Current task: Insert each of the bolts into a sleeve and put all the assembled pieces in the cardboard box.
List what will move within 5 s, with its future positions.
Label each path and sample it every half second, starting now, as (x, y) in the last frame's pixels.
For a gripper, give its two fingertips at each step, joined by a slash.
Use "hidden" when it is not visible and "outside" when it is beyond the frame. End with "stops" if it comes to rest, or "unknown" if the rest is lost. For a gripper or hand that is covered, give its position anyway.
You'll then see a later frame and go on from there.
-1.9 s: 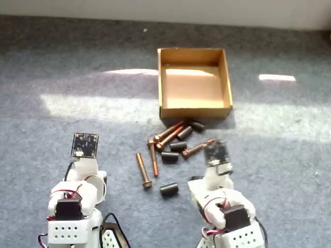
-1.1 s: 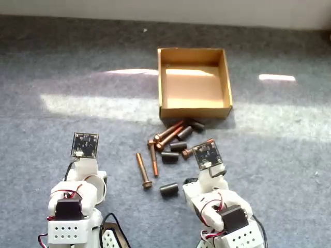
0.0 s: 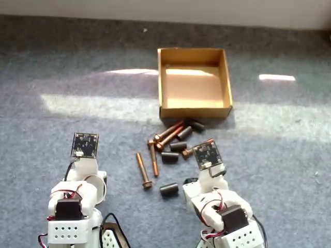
left gripper: (95, 176)/(99, 176) (94, 171)/(98, 171) (90, 167)/(94, 168) (88, 168)/(92, 169) (86, 169)/(90, 170) stops
right gripper: (195, 179)/(201, 178) (208, 173)/(220, 173) (228, 158)/(243, 160) (209, 160)/(227, 157) (180, 167)/(197, 156) (164, 170)/(179, 157) (162, 165)/(176, 152) (166, 163)/(178, 150) (170, 165)/(179, 153) (172, 162)/(179, 152) (172, 159)/(179, 149)

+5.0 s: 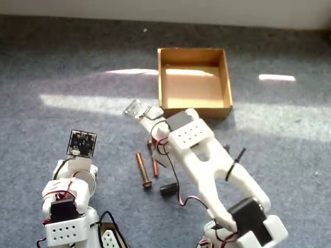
black sleeve: hidden hidden (210, 159) (218, 155) (229, 152) (229, 153) (228, 154) (227, 155) (222, 153) (215, 150) (199, 132)
copper-coloured bolt: (153, 157) (153, 157) (153, 157) (153, 157) (153, 157) (152, 156) (149, 152) (146, 148) (137, 142) (132, 133) (130, 122)
copper-coloured bolt: (143, 171) (143, 171) (143, 171) (143, 171) (143, 171) (143, 171) (140, 172) (138, 172) stops
left gripper: (85, 169)/(89, 171) (85, 169)/(89, 171) (83, 168)/(87, 169) (86, 164)/(91, 166) (117, 155)/(127, 159) (139, 153)/(156, 160) (140, 150)/(152, 155) (141, 147)/(149, 149) (135, 139)/(141, 141) (129, 128)/(136, 129) (127, 116)/(136, 117)
right gripper: (172, 159)/(179, 149) (193, 159)/(203, 152) (208, 163)/(219, 159) (215, 159)/(226, 157) (223, 155)/(235, 156) (223, 155)/(235, 156) (223, 156)/(234, 157) (222, 157)/(233, 158) (217, 154)/(228, 155) (209, 150)/(221, 151) (191, 132)/(205, 131)

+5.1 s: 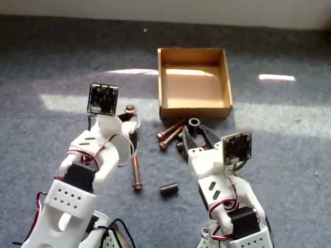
black sleeve: (194, 127) (181, 127) (164, 132) (163, 134) (162, 135) (163, 134) (164, 133) (171, 132) (185, 131) (199, 129) (206, 129)
copper-coloured bolt: (130, 119) (120, 97) (143, 101) (151, 107) (158, 113) (160, 119) (162, 125) (169, 128) (184, 127) (198, 126) (206, 126)
left gripper: (126, 114)/(136, 115) (115, 94)/(127, 92) (139, 98)/(151, 97) (146, 103)/(158, 103) (153, 108)/(165, 109) (155, 114)/(167, 115) (157, 120)/(169, 121) (155, 122)/(168, 124) (147, 120)/(165, 123) (139, 117)/(161, 121) (118, 122)/(141, 123)
right gripper: (185, 126)/(200, 125) (173, 128)/(187, 123) (158, 133)/(170, 127) (157, 135)/(169, 128) (156, 136)/(168, 129) (157, 135)/(169, 129) (158, 134)/(170, 128) (164, 132)/(177, 126) (177, 128)/(191, 124) (191, 123)/(206, 122) (198, 122)/(213, 122)

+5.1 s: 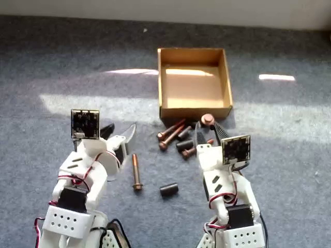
black sleeve: (207, 129) (213, 130) (216, 127) (212, 109) (204, 79) hidden hidden hidden (208, 92) stops
copper-coloured bolt: (207, 126) (213, 127) (216, 125) (212, 106) (204, 78) hidden hidden hidden (208, 92) stops
left gripper: (113, 124)/(136, 123) (96, 143)/(112, 142) (96, 143)/(104, 144) (96, 144)/(101, 145) (96, 144)/(101, 145) (96, 144)/(101, 145) (96, 144)/(101, 145) (96, 144)/(101, 145) (93, 143)/(98, 144) (81, 142)/(86, 142) (70, 140)/(76, 140)
right gripper: (199, 122)/(214, 122) (204, 122)/(220, 124) (207, 121)/(223, 123) (204, 104)/(219, 105) (197, 77)/(210, 77) (196, 78)/(211, 77) (197, 85)/(214, 85) (190, 112)/(208, 108) (179, 149)/(198, 141) (172, 178)/(187, 166) (168, 196)/(180, 183)

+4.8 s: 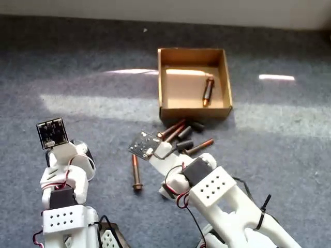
black sleeve: hidden hidden hidden hidden hidden hidden (185, 162) (205, 155) (218, 152) stops
left gripper: (73, 141)/(79, 141) (66, 139)/(72, 139) (62, 138)/(67, 138) (62, 139)/(68, 139) (63, 139)/(68, 140) (63, 139)/(68, 140) (64, 140)/(69, 140) (77, 145)/(82, 146) (87, 152)/(92, 154) (91, 157)/(97, 159) (101, 159)/(111, 162)
right gripper: (168, 195)/(181, 181) (168, 198)/(179, 184) (167, 200)/(177, 186) (167, 199)/(175, 185) (168, 195)/(173, 183) (173, 185)/(178, 175) (185, 167)/(193, 159) (204, 160)/(213, 154) (216, 156)/(226, 153) stops

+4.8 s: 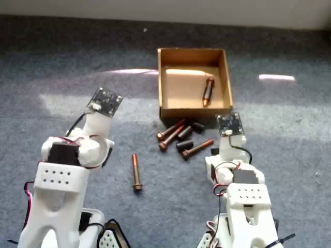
copper-coloured bolt: (137, 173) (137, 173) (137, 173) (135, 171) (125, 166) (113, 160) (125, 149) (121, 142) stops
left gripper: (97, 158)/(104, 161) (107, 160)/(123, 165) (117, 163)/(136, 168) (124, 164)/(141, 169) (123, 158)/(130, 159) (110, 152)/(117, 152) (115, 148)/(118, 143) (112, 146)/(113, 136) (106, 142)/(119, 126) (98, 138)/(127, 121) (93, 135)/(127, 135)

